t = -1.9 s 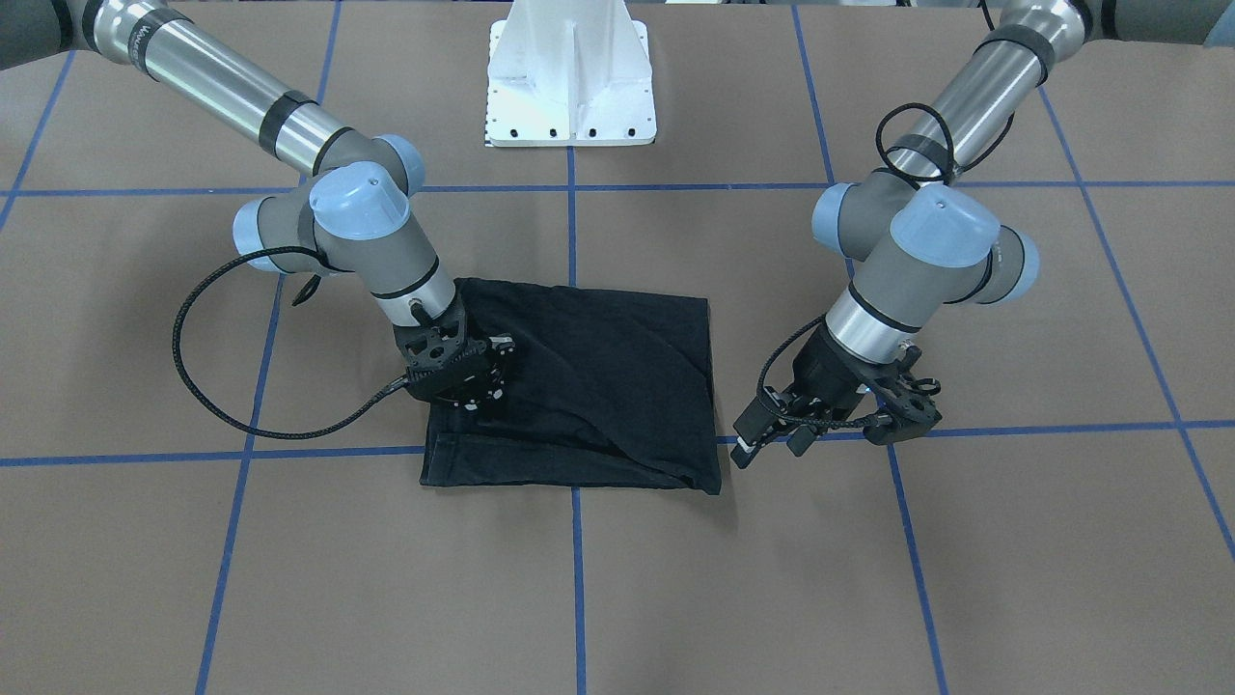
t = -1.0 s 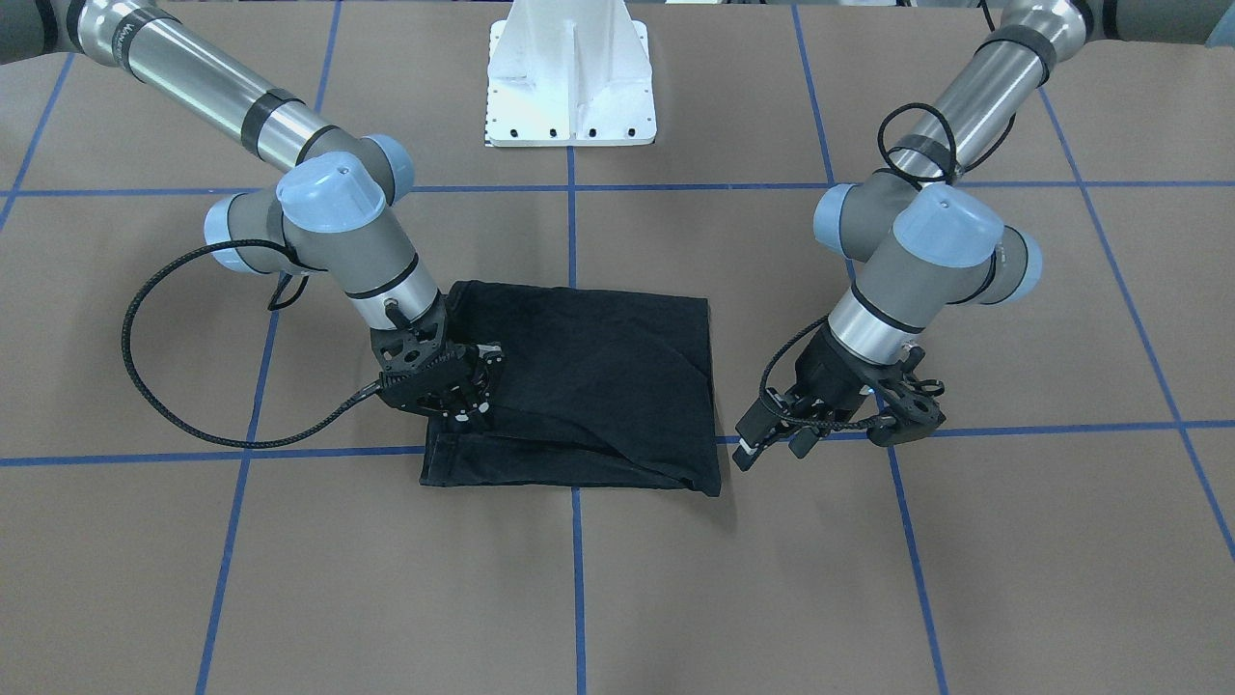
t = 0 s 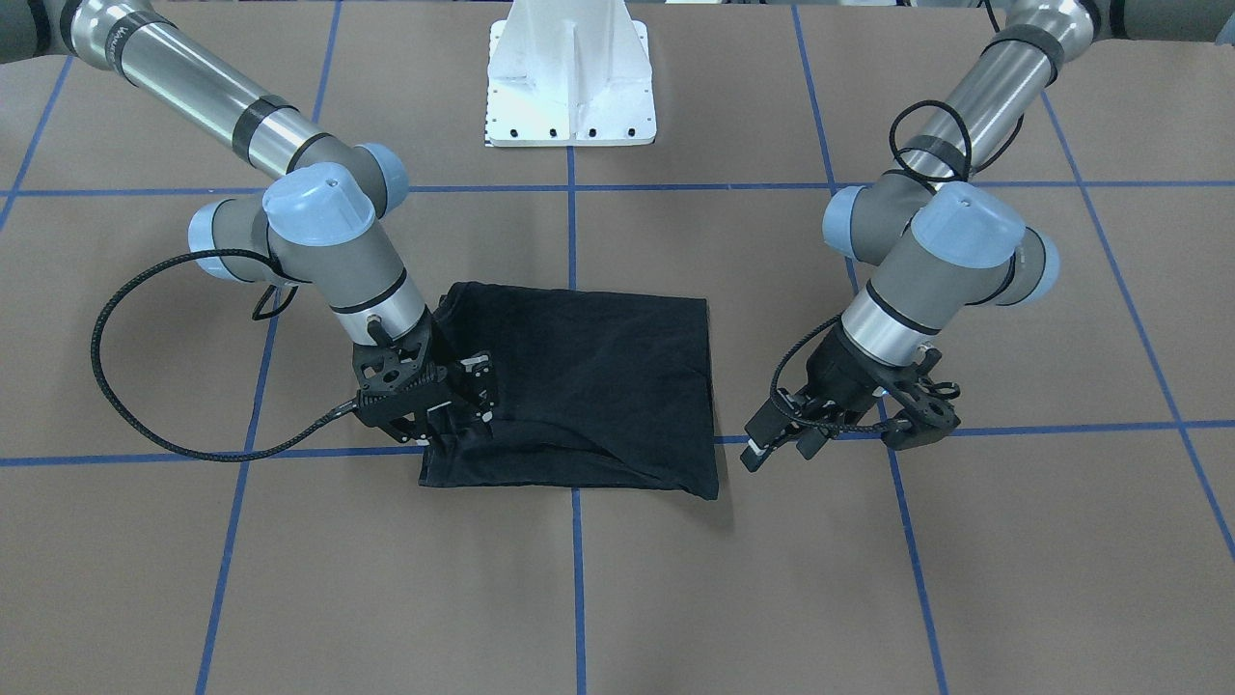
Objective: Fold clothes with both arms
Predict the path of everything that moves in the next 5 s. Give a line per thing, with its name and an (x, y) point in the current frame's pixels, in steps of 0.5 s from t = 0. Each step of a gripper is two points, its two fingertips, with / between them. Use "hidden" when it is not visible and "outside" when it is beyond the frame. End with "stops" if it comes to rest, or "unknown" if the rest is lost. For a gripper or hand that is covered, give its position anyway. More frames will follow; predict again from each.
robot's left gripper: (800, 456)/(748, 466) (872, 471)/(817, 479) (1020, 470)/(951, 474) (1167, 465)/(1081, 463) (1216, 457)/(1127, 455) outside/(1165, 446) outside/(1229, 423) outside outside outside outside
robot's right gripper: (486, 437)/(451, 451) (451, 436)/(370, 457) (288, 427)/(192, 443) (129, 397)/(30, 410) outside outside outside outside outside stops

